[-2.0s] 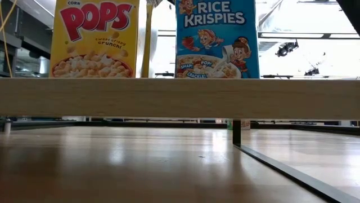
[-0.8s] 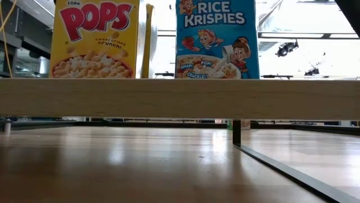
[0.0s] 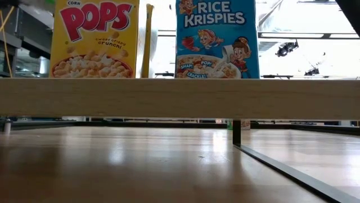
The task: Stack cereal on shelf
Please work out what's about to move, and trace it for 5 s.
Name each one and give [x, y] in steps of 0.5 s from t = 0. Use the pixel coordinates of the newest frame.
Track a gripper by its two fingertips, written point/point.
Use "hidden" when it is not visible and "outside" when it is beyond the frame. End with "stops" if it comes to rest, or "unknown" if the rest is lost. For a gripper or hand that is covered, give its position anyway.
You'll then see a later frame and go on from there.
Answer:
green Apple Jacks box: [44, 1] [39, 17] [41, 30] [44, 40] [49, 41] [47, 43] [35, 44] [39, 46] stops
left gripper: outside [16, 16]/[57, 23] [21, 27]/[60, 33] [27, 39]/[64, 43] [32, 42]/[68, 45] [29, 42]/[65, 41] [14, 36]/[54, 33] [18, 30]/[59, 26] [24, 19]/[60, 13] [27, 12]/[61, 5] outside

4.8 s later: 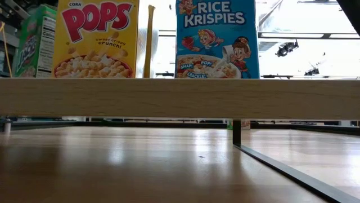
green Apple Jacks box: [38, 47] [37, 47] [24, 45] stops
right gripper: outside outside outside outside outside outside [232, 88]/[258, 88] [228, 100]/[252, 100] [224, 96]/[246, 96] [220, 80]/[239, 80] [216, 64]/[233, 64]

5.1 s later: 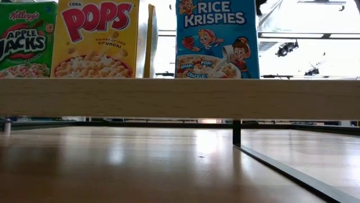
green Apple Jacks box: hidden [179, 46] [175, 41] [170, 35] [166, 30] hidden hidden hidden hidden hidden hidden
right gripper: [215, 61]/[232, 61] [186, 41]/[197, 50] [176, 32]/[186, 40] [171, 25]/[182, 32] [167, 18]/[178, 24] [166, 15]/[180, 20] [165, 12]/[181, 17] outside outside outside outside

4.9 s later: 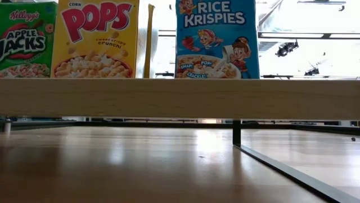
green Apple Jacks box: [22, 45] [22, 45] [22, 45] [22, 45] [25, 46] [30, 47] [33, 48] [34, 48] stops
green Apple Jacks box: hidden hidden hidden hidden [4, 6] [4, 17] [15, 29] [21, 35] [21, 35] [21, 35] [19, 34]
yellow Corn Pops box: [99, 37] [99, 37] [99, 37] [99, 37] [101, 37] [106, 36] stops
yellow Corn Pops box: [125, 46] [125, 46] [125, 46] [125, 46] [130, 46] [142, 46] [146, 46] stops

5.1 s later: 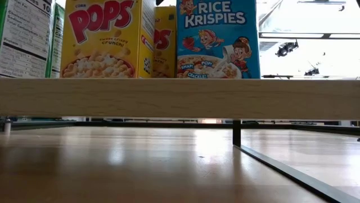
yellow Corn Pops box: [147, 47] [147, 47] [147, 47] [147, 47] [147, 46] [146, 45] [146, 45] [144, 46] [132, 47] [125, 46] [125, 46]
right gripper: outside outside outside outside outside outside outside [165, 17]/[169, 17] [153, 15]/[157, 15] [147, 14]/[151, 14] outside

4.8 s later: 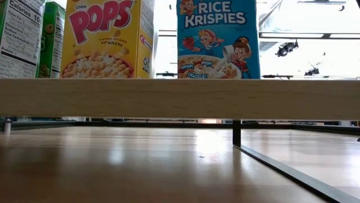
right gripper: outside outside outside [243, 2]/[245, 2] [253, 16]/[255, 17] [257, 38]/[258, 39] [260, 47]/[261, 49] [268, 49]/[270, 51] [277, 52]/[279, 54] stops

